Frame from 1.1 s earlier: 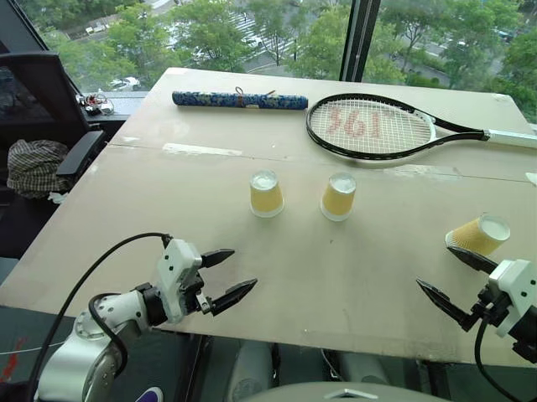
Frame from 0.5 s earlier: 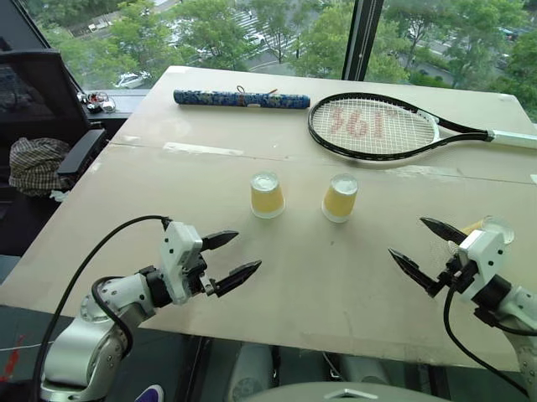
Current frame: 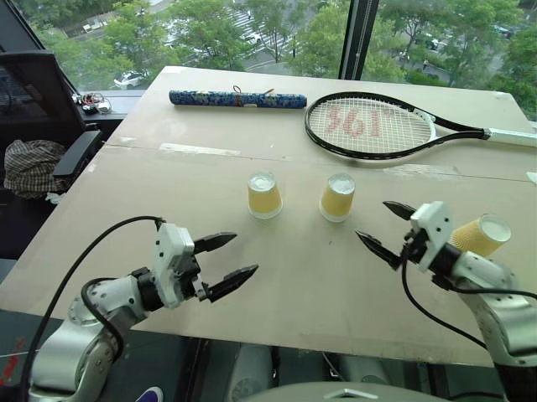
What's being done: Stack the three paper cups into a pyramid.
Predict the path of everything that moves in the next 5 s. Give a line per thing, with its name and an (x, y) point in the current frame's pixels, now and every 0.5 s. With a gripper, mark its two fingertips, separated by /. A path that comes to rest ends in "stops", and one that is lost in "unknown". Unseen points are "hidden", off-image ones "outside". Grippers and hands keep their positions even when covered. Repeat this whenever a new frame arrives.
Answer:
yellow paper cup: (267, 195) (267, 195) (267, 195) (267, 195) (267, 195) (267, 195) (273, 193) (305, 201) (332, 215) (340, 222) (342, 224)
yellow paper cup: (338, 198) (338, 198) (364, 207) (382, 224) (375, 227) (375, 227) (376, 227) (379, 228) stops
left gripper: (237, 234)/(258, 265) (237, 246)/(256, 283) (242, 248)/(260, 288) (253, 245)/(270, 288) (242, 229)/(263, 264) (233, 188)/(258, 210) (263, 180)/(285, 198) (299, 192)/(317, 207) (326, 204)/(344, 222) (335, 210)/(352, 230) (330, 207)/(346, 233)
right gripper: (383, 202)/(355, 231) (345, 180)/(321, 199) (372, 191)/(351, 204) (392, 207)/(367, 223) (385, 204)/(354, 235) (396, 204)/(371, 247) (402, 219)/(374, 261) (416, 233)/(385, 275) (443, 241)/(413, 286) (454, 243)/(426, 290) (469, 232)/(433, 271)

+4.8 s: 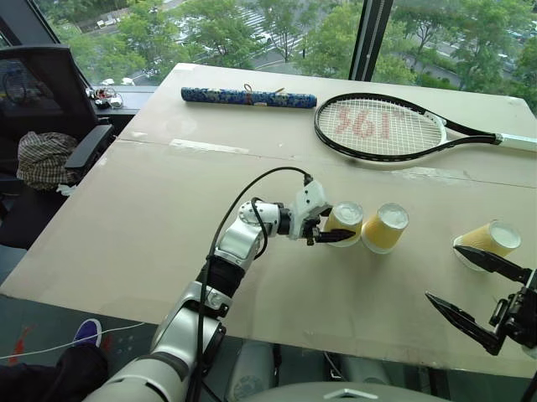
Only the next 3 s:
yellow paper cup: (486, 245) (484, 241) (487, 241) (490, 240) (453, 216) (413, 205) (383, 198)
left gripper: (338, 211)/(356, 234) (317, 200)/(331, 232) (313, 216)/(323, 259) (309, 231)/(315, 286) (287, 226)/(301, 272) (266, 229)/(282, 268) (247, 233)/(267, 265)
right gripper: (453, 246)/(425, 292) (493, 212)/(446, 239) (499, 218)/(462, 232) (506, 224)/(477, 226) (468, 195)/(441, 210) (424, 177)/(401, 206) (408, 158)/(387, 200)

